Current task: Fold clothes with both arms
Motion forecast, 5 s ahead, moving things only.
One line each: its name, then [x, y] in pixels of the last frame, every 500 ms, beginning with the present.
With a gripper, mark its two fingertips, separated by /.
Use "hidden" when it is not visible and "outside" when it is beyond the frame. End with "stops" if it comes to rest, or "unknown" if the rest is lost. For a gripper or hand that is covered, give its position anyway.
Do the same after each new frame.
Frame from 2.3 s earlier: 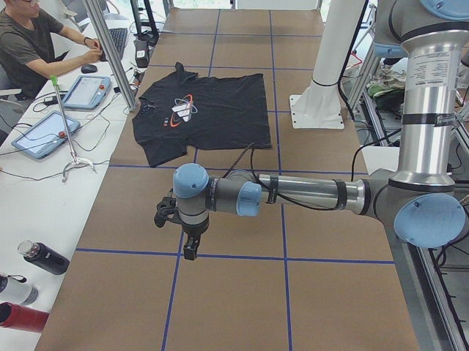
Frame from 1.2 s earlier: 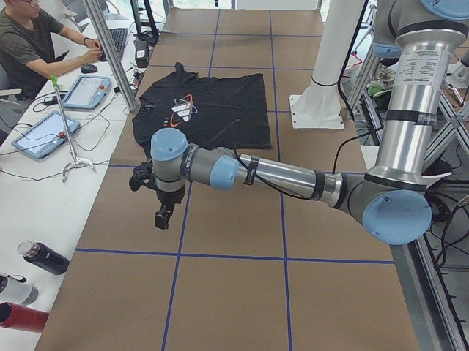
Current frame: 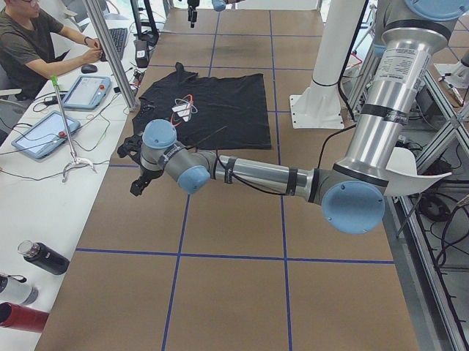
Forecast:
robot's left gripper: [136, 183]/[152, 166] [132, 167]/[145, 149] [131, 159]/[144, 141] [133, 156]/[145, 138] [133, 155]/[146, 138] stops
robot's right gripper: [189, 37]/[187, 31] [182, 50]/[180, 43] [178, 59]/[178, 53] [180, 66]/[181, 60] [180, 67]/[180, 63] [178, 65]/[178, 65] [175, 64]/[175, 63] [170, 63]/[173, 60] [172, 64]/[176, 61] stops

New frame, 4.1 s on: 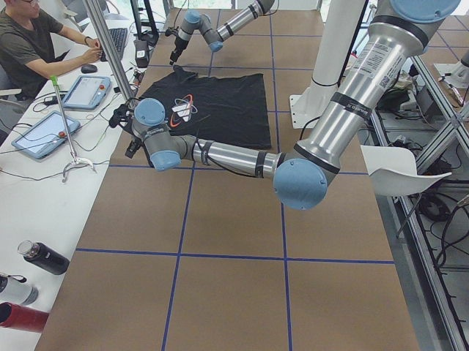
robot's right gripper: [173, 65]/[176, 62] [174, 66]/[178, 63] [174, 67]/[178, 64] [175, 69]/[178, 65] [176, 69]/[179, 65] [176, 67]/[176, 67] [172, 64]/[172, 64] [174, 71]/[174, 71] [172, 80]/[172, 80] [166, 85]/[166, 84] [164, 85]/[164, 85]

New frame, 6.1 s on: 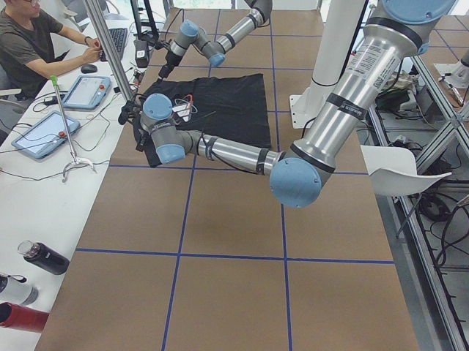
robot's left gripper: [142, 146]/[151, 127] [149, 146]/[153, 128] [151, 158]/[154, 141] [151, 165]/[153, 150] [149, 166]/[151, 153] [149, 167]/[151, 156] stops
robot's right gripper: [160, 82]/[166, 77] [162, 63]/[169, 60] [171, 54]/[178, 52] stops

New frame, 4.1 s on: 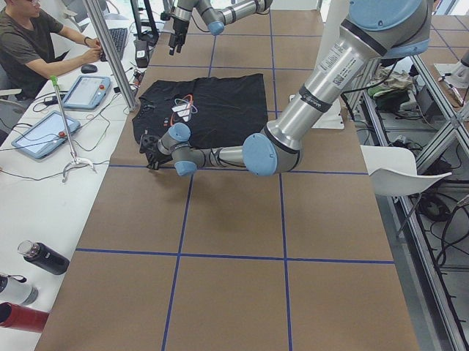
robot's left gripper: [149, 166]/[150, 159] [149, 166]/[151, 159] [150, 165]/[151, 159] [150, 166]/[151, 159] [150, 165]/[151, 160] [150, 162]/[150, 162] [150, 151]/[150, 151] [157, 133]/[157, 133] [171, 117]/[171, 117] [171, 112]/[171, 112] [163, 111]/[163, 111]

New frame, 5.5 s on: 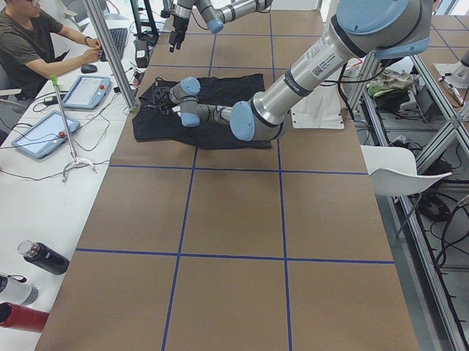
robot's left gripper: [159, 107]/[159, 107] [159, 108]/[158, 104] [161, 105]/[161, 89] [177, 103]/[176, 86] [197, 107]/[195, 90] [210, 110]/[209, 92] [218, 118]/[217, 100] [233, 124]/[231, 106] [239, 128]/[236, 110] stops
robot's right gripper: [172, 52]/[178, 49] [173, 52]/[179, 49] [173, 52]/[179, 49] [183, 46]/[190, 44] [202, 42]/[209, 39] [214, 40]/[220, 37] [223, 40]/[228, 38] [234, 49]/[238, 46] [245, 62]/[248, 57] [253, 73]/[254, 66] [256, 77]/[257, 70]

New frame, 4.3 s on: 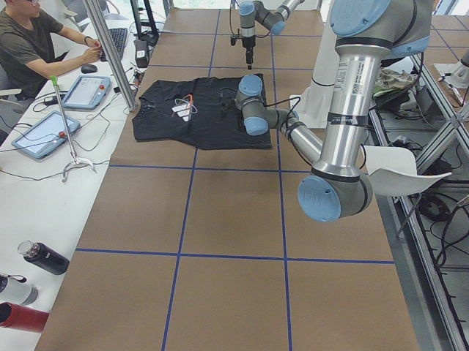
robot's left gripper: [239, 128]/[236, 111] [239, 129]/[236, 111] [239, 129]/[236, 112] [238, 129]/[235, 112] [238, 129]/[235, 111] [238, 128]/[235, 111] [238, 128]/[235, 111] [238, 129]/[236, 112] [244, 136]/[241, 119] [258, 144]/[254, 128] [265, 147]/[261, 132]
robot's right gripper: [251, 69]/[252, 63] [255, 75]/[256, 69] [257, 78]/[258, 71] [259, 80]/[260, 73] [259, 79]/[260, 75] [259, 79]/[260, 75] [260, 77]/[260, 77] [260, 75]/[260, 75] stops

